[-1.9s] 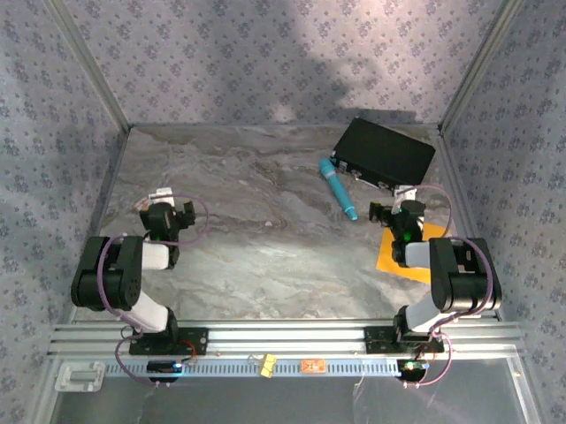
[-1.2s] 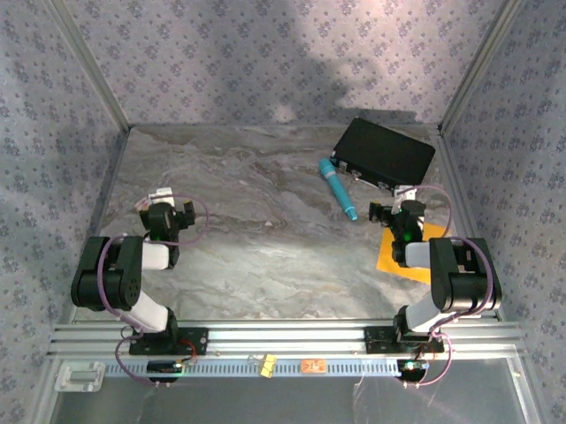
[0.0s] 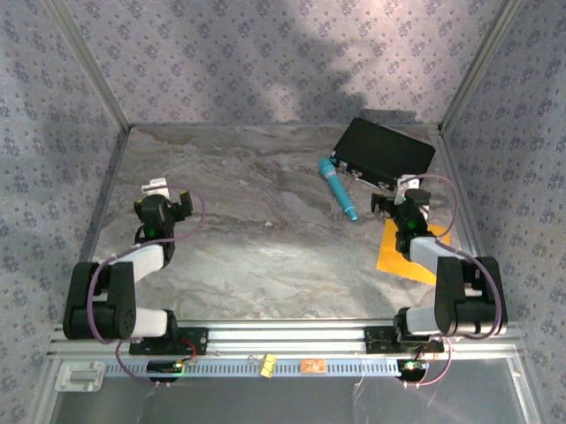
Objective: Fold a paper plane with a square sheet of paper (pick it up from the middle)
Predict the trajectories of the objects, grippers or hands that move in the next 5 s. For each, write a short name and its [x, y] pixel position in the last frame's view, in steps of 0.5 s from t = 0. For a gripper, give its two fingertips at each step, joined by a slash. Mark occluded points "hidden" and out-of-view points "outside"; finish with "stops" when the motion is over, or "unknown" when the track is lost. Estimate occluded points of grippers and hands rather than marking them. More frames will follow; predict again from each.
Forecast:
orange square paper sheet: [415, 250] [415, 250] [415, 250] [407, 254] [393, 261] [368, 263] [348, 261] [337, 259] [322, 258] [299, 261] [290, 259]
robot's left gripper: [149, 200]/[180, 194] [148, 204]/[175, 187] [193, 215]/[216, 201] [202, 212]/[226, 200] [203, 212]/[228, 201] [204, 214]/[229, 203] [204, 214]/[229, 203] [203, 213]/[229, 202] [200, 210]/[226, 200] [191, 206]/[216, 192] [207, 219]/[232, 207]
robot's right gripper: [379, 194]/[410, 196] [394, 202]/[422, 216] [388, 227]/[408, 248] [385, 228]/[404, 248] [367, 237]/[386, 256] [338, 248]/[359, 265] [304, 242]/[325, 259] [325, 232]/[347, 248] [312, 240]/[334, 254] [287, 242]/[310, 257] [291, 237]/[313, 252]

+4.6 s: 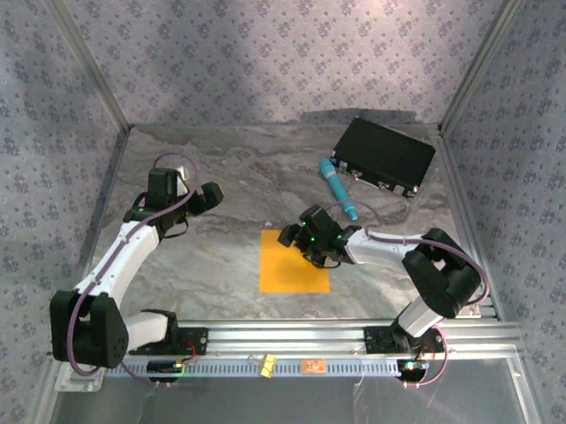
orange square paper sheet: [294, 261] [289, 259] [284, 256] [280, 254] [280, 254] [280, 254] [280, 254] [280, 254] [280, 254] [283, 253] [295, 242]
robot's left gripper: [193, 207]/[218, 194] [209, 221]/[233, 209] [211, 225]/[235, 213] [237, 237]/[262, 232] [264, 244]/[291, 246] [266, 251]/[293, 253] [266, 251]/[293, 253] [266, 251]/[293, 253] [267, 251]/[292, 253] [274, 250]/[287, 251] [289, 241]/[299, 239]
robot's right gripper: [283, 241]/[305, 256] [292, 240]/[313, 254] [283, 234]/[302, 250] [300, 221]/[324, 237] [331, 230]/[353, 247] [333, 237]/[355, 254] [334, 240]/[356, 257] [335, 240]/[357, 257] [335, 240]/[357, 257] [335, 240]/[357, 257] [341, 238]/[364, 256]

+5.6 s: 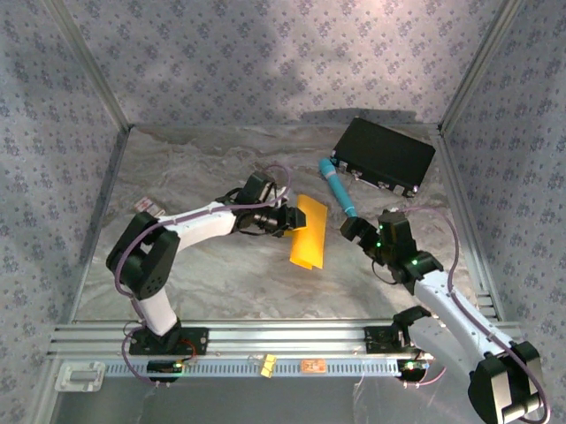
orange square paper sheet: [308, 231] [304, 242] [299, 247] [294, 248] [289, 249] [288, 249] [287, 249] [287, 249] [287, 249] [289, 250] [294, 252]
robot's left gripper: [300, 230]/[307, 226] [297, 241]/[304, 236] [289, 246]/[298, 242] [280, 248]/[293, 243] [272, 247]/[286, 244] [270, 247]/[282, 244] [268, 246]/[280, 244] [268, 246]/[281, 245] [268, 246]/[280, 245] [268, 246]/[282, 245] [274, 247]/[287, 244]
robot's right gripper: [346, 226]/[367, 243] [344, 226]/[364, 242] [339, 230]/[357, 244] [332, 233]/[352, 247] [327, 237]/[346, 250] [323, 242]/[338, 251] [310, 241]/[320, 246] [310, 241]/[319, 246] [298, 241]/[301, 243] [296, 250]/[297, 251] [303, 253]/[304, 253]

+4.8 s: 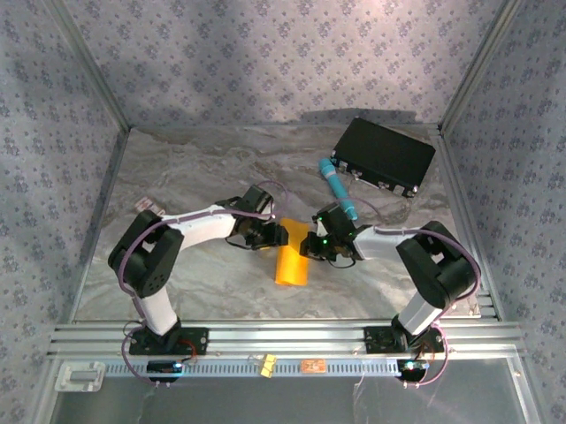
robot's left gripper: [271, 246]/[285, 244] [278, 253]/[290, 249] stops
robot's right gripper: [301, 252]/[302, 253] [304, 253]/[305, 254] [303, 252]/[305, 253] [320, 227]/[325, 230] [330, 240]/[336, 242] [331, 242]/[336, 245] [329, 244]/[335, 247] [328, 244]/[334, 247] [325, 248]/[330, 251] [316, 249]/[317, 249] [322, 247]/[323, 247]

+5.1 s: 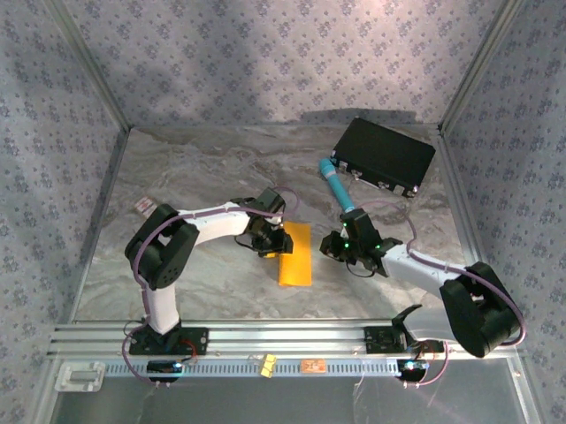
robot's left gripper: [277, 256]/[289, 254] [277, 256]/[289, 254] [277, 256]/[289, 254] [277, 256]/[289, 254] [280, 232]/[290, 229] [292, 242]/[292, 242] [289, 252]/[290, 251] [285, 252]/[285, 252] [285, 243]/[285, 243] [283, 240]/[283, 240] [285, 235]/[285, 235]
robot's right gripper: [322, 247]/[323, 248] [313, 249]/[313, 249] [299, 248]/[299, 248] stops

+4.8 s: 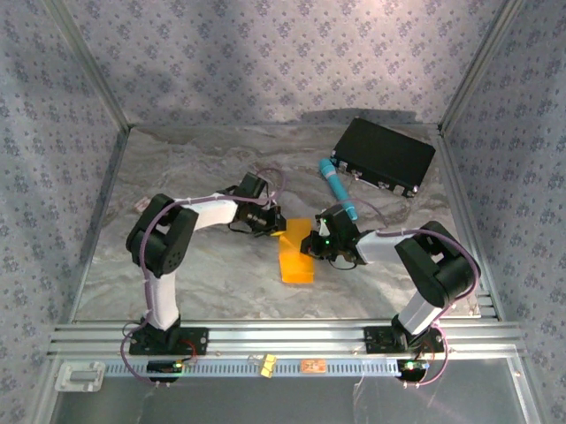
robot's left gripper: [286, 231]/[286, 231] [285, 234]/[285, 234] [286, 230]/[286, 230] [285, 224]/[286, 224] [285, 221]/[286, 220] [283, 217]/[285, 216] [287, 218]/[289, 217] [282, 254]/[284, 253] [278, 258]/[280, 257] [283, 251]/[284, 250] [281, 265]/[283, 264]

